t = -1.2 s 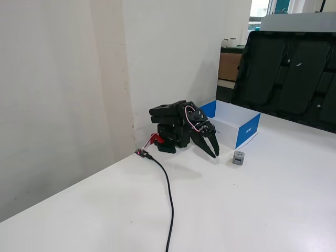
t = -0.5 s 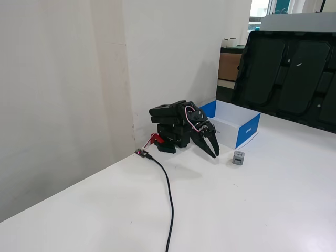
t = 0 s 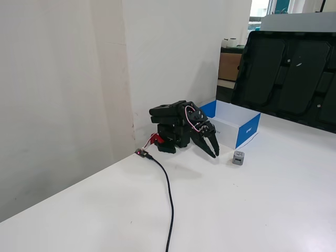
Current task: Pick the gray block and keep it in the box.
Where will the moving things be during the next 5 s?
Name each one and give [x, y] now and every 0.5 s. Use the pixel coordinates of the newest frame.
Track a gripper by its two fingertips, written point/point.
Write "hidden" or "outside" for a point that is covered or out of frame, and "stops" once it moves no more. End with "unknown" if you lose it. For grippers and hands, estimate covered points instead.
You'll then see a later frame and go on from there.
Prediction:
black robot gripper: [215, 157]/[218, 155] [215, 157]/[218, 155] [221, 151]/[234, 147] [224, 151]/[246, 147] [226, 159]/[246, 159] [229, 158]/[241, 160] [231, 150]/[240, 151] [233, 142]/[239, 141] [230, 142]/[234, 141] [218, 154]/[222, 153] [211, 161]/[215, 159]

